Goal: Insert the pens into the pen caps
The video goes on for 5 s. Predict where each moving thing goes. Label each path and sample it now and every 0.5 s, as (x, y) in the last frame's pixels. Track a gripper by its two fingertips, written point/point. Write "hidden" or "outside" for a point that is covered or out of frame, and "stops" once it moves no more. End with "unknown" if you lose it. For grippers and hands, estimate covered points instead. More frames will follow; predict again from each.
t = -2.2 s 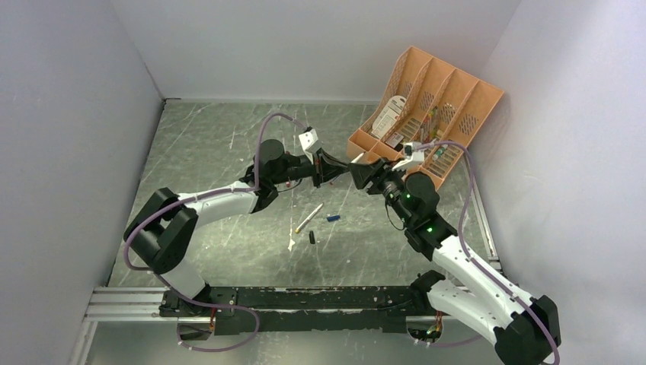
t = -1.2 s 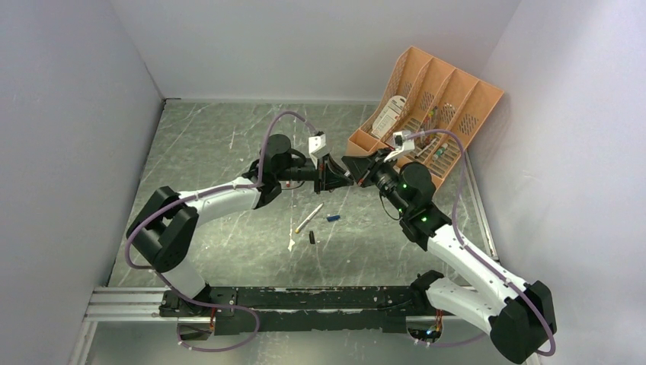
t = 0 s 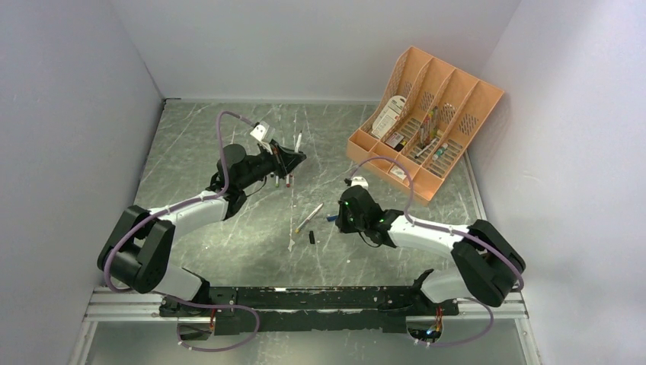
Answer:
white pen with reddish end: (294, 157) (294, 156) (294, 157) (295, 158) (295, 158) (295, 160) (295, 161) (295, 161) (307, 170) (335, 192) (339, 186)
blue pen cap: (333, 218) (331, 216) (330, 215) (330, 215) (329, 215) hidden hidden hidden hidden (344, 148) (347, 141)
robot's left gripper: (304, 155)/(304, 155) (304, 154)/(304, 154) (304, 156)/(304, 156) (305, 157)/(305, 157) (305, 157)/(305, 157) (305, 158)/(305, 158) (305, 160)/(306, 160) (305, 160)/(305, 161) (309, 162)/(309, 162) (346, 193)/(346, 193) (352, 187)/(352, 187)
robot's right gripper: (336, 222)/(338, 222) (335, 216)/(337, 216) (331, 204)/(333, 204) (335, 217)/(337, 217) (326, 217)/(328, 216) (319, 207)/(323, 207) (316, 210)/(331, 202) (321, 212)/(328, 207) (326, 203)/(328, 203) (345, 148)/(346, 147) (349, 141)/(350, 141)

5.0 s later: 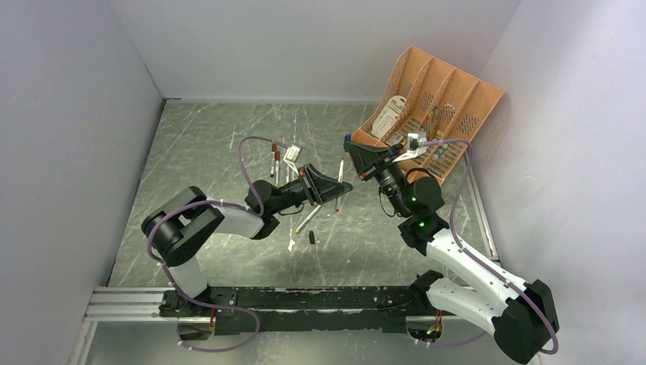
white pen with reddish end: (339, 186) (344, 183) (344, 182) (344, 182) (345, 182) (347, 180) (347, 174) (344, 173) stops
blue pen cap: (347, 141) (348, 141) (348, 143) (347, 144) (348, 146) (350, 148) (352, 148) (353, 152) (354, 166) (353, 165) (353, 161)
robot's left gripper: (351, 187)/(351, 187) (356, 184)/(356, 184) (356, 185)/(356, 185) (356, 185)/(356, 185) (358, 184)/(358, 184) (359, 183)/(359, 183) (358, 171)/(358, 171) (358, 180)/(358, 180) (356, 189)/(356, 189) stops
robot's right gripper: (348, 141)/(350, 141) (350, 142)/(351, 141) (350, 143)/(351, 143) (348, 144)/(349, 144) (349, 146)/(351, 145) (350, 148)/(351, 148) (352, 151)/(356, 150) (355, 159)/(369, 154) (350, 150)/(363, 148) (354, 151)/(356, 151) (352, 150)/(354, 150)

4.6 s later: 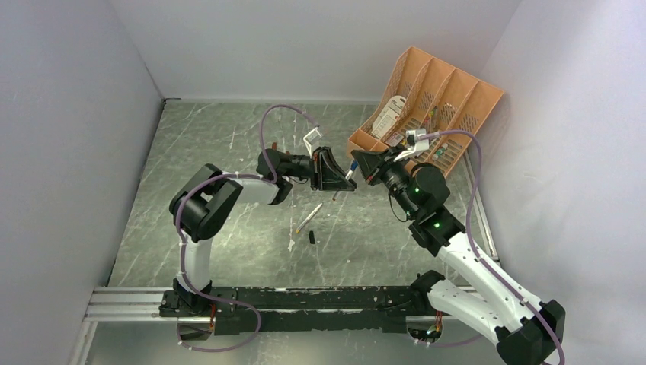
white pen with reddish end: (344, 182) (342, 178) (343, 167) (343, 162) (341, 169) (322, 164) (301, 169) (296, 174) stops
blue pen cap: (353, 165) (353, 160) (354, 152) (354, 148) (353, 156) (329, 149) hidden hidden hidden hidden (298, 160)
robot's left gripper: (355, 188)/(355, 188) (355, 183)/(355, 183) (356, 174)/(356, 174) (355, 165)/(355, 166) (354, 176)/(354, 176) (329, 164)/(330, 164) (301, 171)/(301, 171) (289, 169)/(300, 171) (300, 163)/(311, 168) (310, 206)/(317, 213) (307, 215)/(312, 220)
robot's right gripper: (355, 151)/(356, 151) (352, 148)/(354, 148) (354, 142)/(356, 142) (353, 135)/(354, 135) (352, 153)/(360, 152) (369, 165)/(378, 168) (357, 177)/(367, 179) (355, 182)/(365, 185) (353, 185)/(362, 187) stops

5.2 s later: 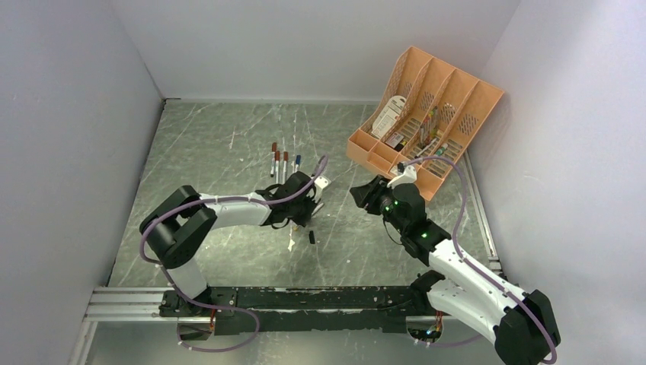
white pen with yellowish end: (309, 218) (320, 210) (328, 208) (332, 210) (332, 210) (299, 186) (268, 164) stops
robot's left gripper: (309, 216)/(309, 216) (319, 209)/(319, 209) (333, 204)/(333, 204) (337, 208)/(337, 208) (339, 208)/(342, 211) (310, 184)/(310, 184) (272, 161)/(273, 161) (272, 166)/(272, 166) stops
robot's right gripper: (352, 189)/(361, 191) (345, 187)/(359, 190) (340, 188)/(353, 191) (342, 188)/(343, 189) (340, 188)/(341, 188) (341, 190)/(349, 191) (311, 222)/(320, 220) (309, 235)/(310, 234) (310, 239)/(311, 239) (316, 235)/(317, 235) (324, 231)/(325, 230)

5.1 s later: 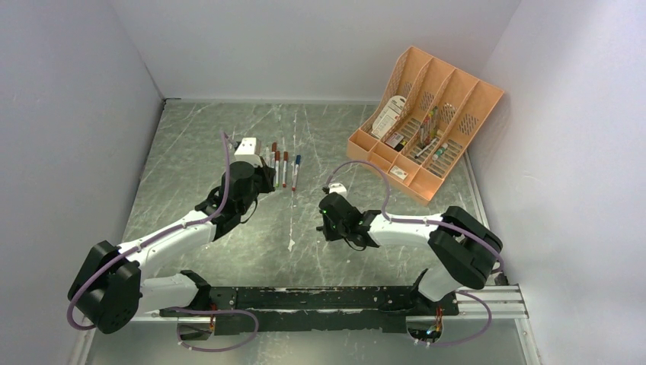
white pen with yellowish end: (268, 167) (268, 168) (269, 169) (272, 171) (273, 173) (277, 174) (297, 180) (316, 190) (327, 193) stops
black pen cap: (322, 229) (320, 222) (318, 222) hidden hidden hidden (328, 189) (334, 170) (336, 157) stops
robot's left gripper: (271, 168)/(271, 168) (271, 169)/(271, 169) (272, 170)/(272, 170) (274, 171)/(274, 171) (278, 171)/(278, 171) (278, 172)/(278, 172) (301, 177)/(301, 177) (329, 194)/(329, 194) (337, 196)/(337, 197) stops
robot's right gripper: (324, 231)/(325, 230) (324, 219)/(325, 218) (311, 214)/(321, 211) (311, 219)/(317, 218) (312, 222)/(323, 218) (319, 224)/(323, 223) (323, 202)/(324, 202) (340, 160)/(342, 160) (336, 153)/(337, 153) stops

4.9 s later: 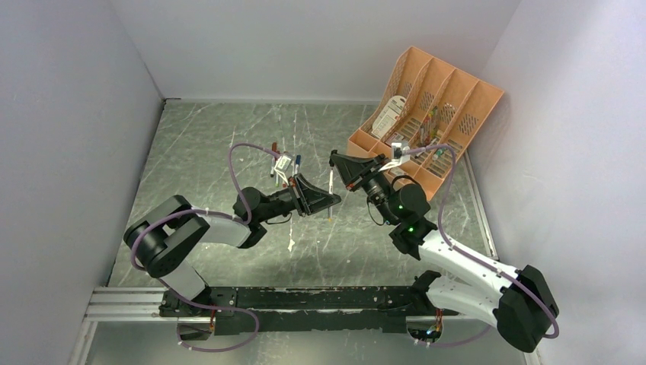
white pen with yellowish end: (330, 192) (331, 191) (331, 192) (332, 190) (333, 183) (327, 186) (327, 186) (327, 185) (337, 180) (340, 173) (304, 152)
black pen cap: (333, 157) (333, 157) (333, 158) (334, 165) (341, 161) (336, 169) (335, 168) (336, 167) (349, 164) (354, 156) (310, 135)
robot's left gripper: (340, 198)/(340, 198) (341, 197)/(341, 197) (341, 197)/(341, 197) (341, 191)/(341, 191) (341, 183)/(341, 183) (336, 185)/(336, 185) (336, 185)/(337, 185) (337, 185)/(337, 185) (347, 180)/(347, 180) (349, 175)/(349, 175) (306, 153)/(306, 153)
robot's right gripper: (334, 154)/(335, 154) (335, 155)/(336, 155) (334, 156)/(335, 156) (335, 164)/(336, 163) (334, 171)/(344, 165) (332, 164)/(343, 159) (330, 164)/(338, 160) (333, 161)/(335, 160) (344, 159)/(346, 158) (343, 166)/(350, 164) (343, 179)/(353, 177)

